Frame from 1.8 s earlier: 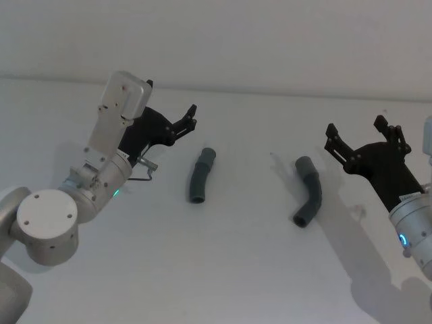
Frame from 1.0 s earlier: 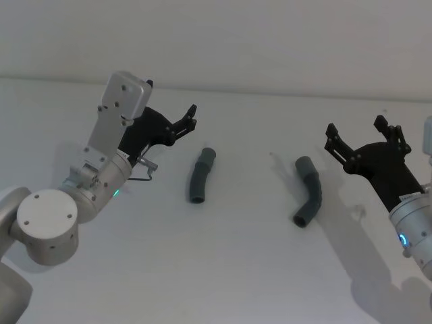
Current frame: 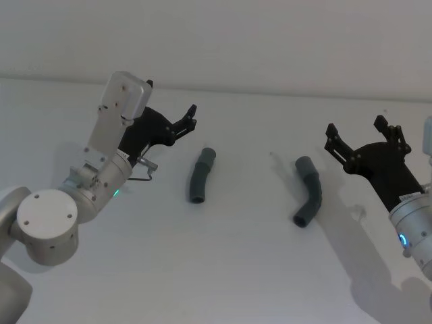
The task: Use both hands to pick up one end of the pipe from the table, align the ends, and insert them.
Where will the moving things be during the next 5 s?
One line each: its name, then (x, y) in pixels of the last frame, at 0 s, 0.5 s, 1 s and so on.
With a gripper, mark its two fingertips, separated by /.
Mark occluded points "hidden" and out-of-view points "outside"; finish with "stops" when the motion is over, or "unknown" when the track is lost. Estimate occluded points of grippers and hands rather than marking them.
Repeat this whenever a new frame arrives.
robot's left gripper: (152, 83)/(194, 108) (155, 97)/(196, 123) (157, 124)/(195, 153) (155, 126)/(192, 156) (164, 125)/(200, 154) (171, 126)/(206, 154) (177, 134)/(211, 161) (188, 144)/(221, 172) (192, 151)/(226, 177) (193, 156)/(227, 179) (195, 159)/(229, 181)

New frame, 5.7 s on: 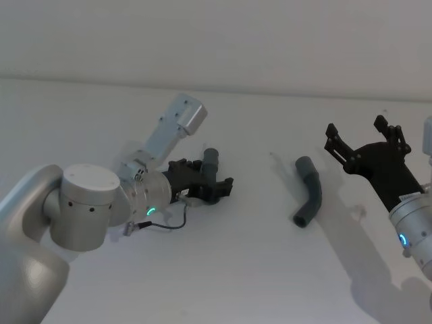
bent gray hose with socket: (311, 191) (311, 191) (311, 191) (311, 191) (311, 191) (311, 191) (311, 191) (311, 191) (311, 191) (307, 192) (302, 194)
robot's left gripper: (201, 165)/(230, 183) (208, 170)/(223, 179) stops
robot's right gripper: (330, 126)/(377, 116) (330, 126)/(377, 116) (330, 126)/(377, 116) (326, 140)/(372, 131) (306, 165)/(351, 157) (289, 177)/(334, 169) (288, 179)/(332, 173) (285, 182)/(329, 177) (284, 183)/(327, 179) (289, 183)/(317, 181) (299, 183)/(309, 182)

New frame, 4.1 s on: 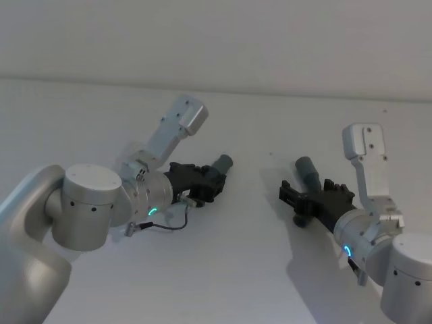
gray hose with white connector: (212, 176) (212, 176) (212, 176) (214, 176) (222, 172) (219, 171) (213, 172) (209, 174) (213, 179) (218, 184) (218, 187)
bent gray hose with socket: (311, 191) (306, 193) (302, 194) (301, 192) (300, 177) (304, 177) (309, 182) (313, 189) (314, 204) (315, 219) (316, 221)
robot's left gripper: (209, 171)/(222, 179) (209, 171)/(222, 179) (209, 171)/(222, 179) (211, 172)/(223, 179) (221, 166)/(233, 176) (218, 164)/(228, 177) (207, 168)/(214, 181) (211, 166)/(217, 181) (220, 174)/(222, 190) (220, 179)/(221, 195) (220, 181)/(221, 197)
robot's right gripper: (284, 184)/(325, 180) (292, 183)/(315, 181) (299, 183)/(308, 183) (299, 182)/(307, 182) (296, 165)/(304, 164) (298, 156)/(305, 152) (304, 166)/(310, 160) (305, 188)/(309, 180) (306, 212)/(309, 202) (309, 219)/(311, 209) (309, 221)/(311, 211)

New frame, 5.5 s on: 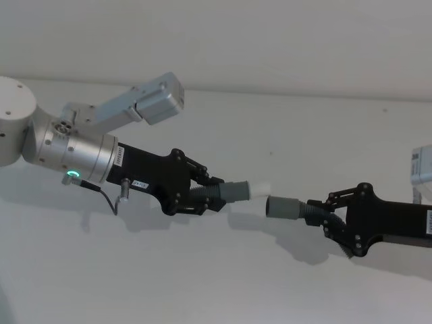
gray hose with white connector: (220, 192) (215, 192) (212, 193) (210, 194) (208, 195) (211, 196) (209, 198) (209, 196) (209, 194) stops
bent gray hose with socket: (312, 217) (312, 214) (313, 212) (313, 210) (313, 208) (311, 205) (308, 200) (306, 201) (304, 202) stops
robot's left gripper: (222, 188)/(223, 204) (217, 190)/(218, 205) (211, 184)/(212, 199) (210, 188)/(211, 203) (209, 190)/(210, 205) (212, 191)/(212, 207) (211, 193)/(211, 208) (210, 190)/(210, 206) (210, 190)/(211, 205) stops
robot's right gripper: (305, 217)/(307, 207) (306, 213)/(308, 203) (306, 213)/(308, 203) (306, 210)/(308, 200) (306, 208)/(308, 198) (305, 206)/(307, 196) (303, 200)/(305, 191) (298, 201)/(300, 192) stops

